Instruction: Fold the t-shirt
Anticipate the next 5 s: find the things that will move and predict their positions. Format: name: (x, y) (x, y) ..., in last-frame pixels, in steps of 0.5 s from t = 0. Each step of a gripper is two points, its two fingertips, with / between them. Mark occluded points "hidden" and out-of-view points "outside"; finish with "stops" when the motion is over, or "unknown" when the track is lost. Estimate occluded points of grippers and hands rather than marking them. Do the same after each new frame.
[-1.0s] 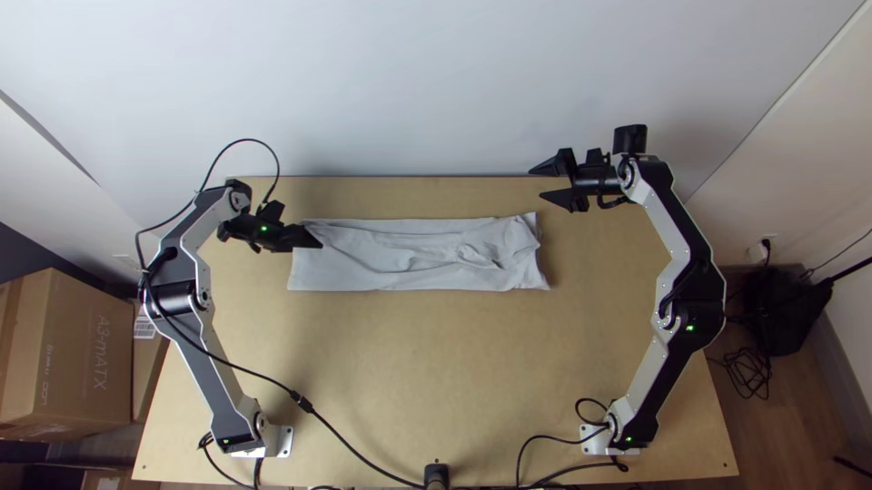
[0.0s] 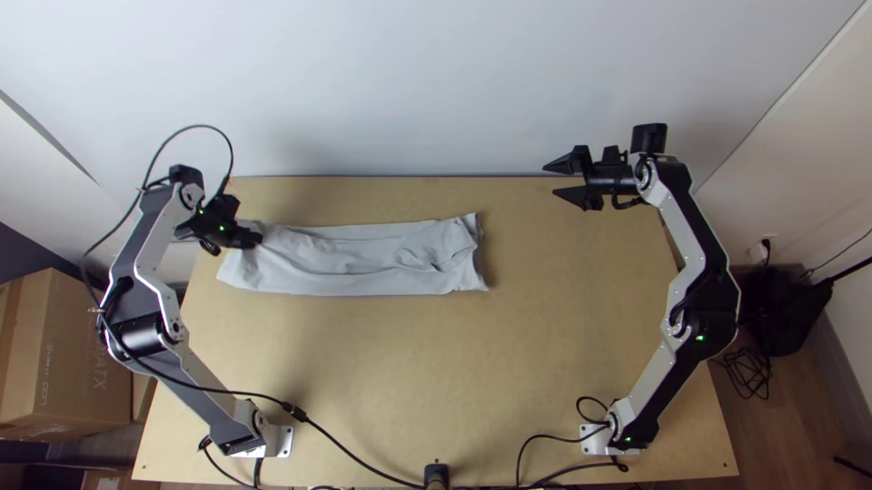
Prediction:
light grey t-shirt: (358, 257) (331, 252) (358, 250) (386, 255) (394, 255) (403, 256) (407, 257) (407, 257) (403, 257) (392, 257) (481, 232)
robot's left gripper: (237, 241)/(268, 246) (224, 208)/(260, 223) (298, 198)/(329, 225) (351, 204)/(378, 234) (389, 212)/(414, 243) (418, 221)/(440, 253) (474, 211)/(497, 243) (401, 136)/(442, 167) (269, 140)/(320, 150) (138, 154)/(199, 148) (117, 168)/(177, 159)
robot's right gripper: (544, 162)/(555, 190) (575, 160)/(586, 188) (590, 169)/(600, 197) (597, 182)/(607, 210) (586, 213)/(598, 239) (581, 230)/(593, 255) (545, 244)/(563, 263) (485, 248)/(506, 262) (442, 237)/(463, 249) (416, 237)/(438, 247) (496, 216)/(514, 233)

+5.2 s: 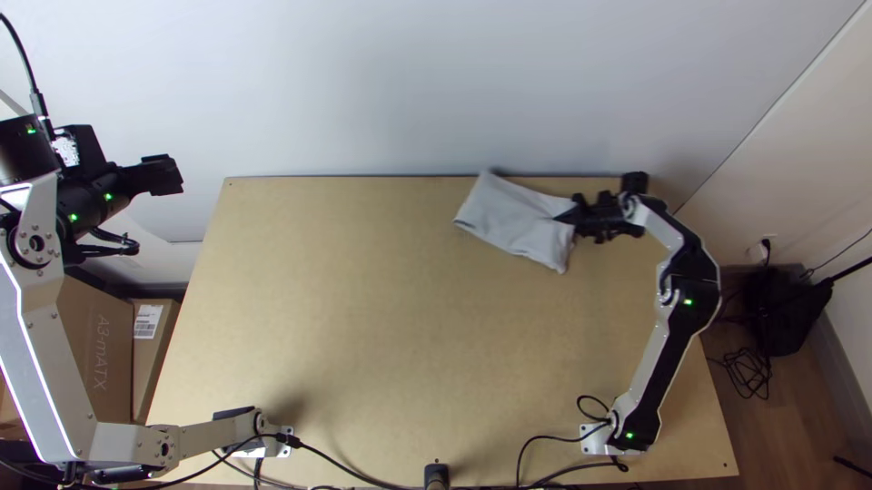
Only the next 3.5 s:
light grey t-shirt: (516, 222) (592, 222) (616, 227) stops
robot's left gripper: (123, 170)/(182, 162) (125, 168)/(184, 160) (133, 176)/(188, 166) (133, 185)/(186, 173) (149, 242)/(204, 234) (174, 297)/(225, 292) (225, 306)/(265, 299) (229, 307)/(269, 302)
robot's right gripper: (552, 209)/(565, 230) (631, 217)/(639, 242) (687, 216)/(703, 239) (712, 124)/(763, 128) (686, 172)/(753, 168) (682, 283)/(743, 283) (605, 288)/(643, 290) (594, 293)/(632, 295)

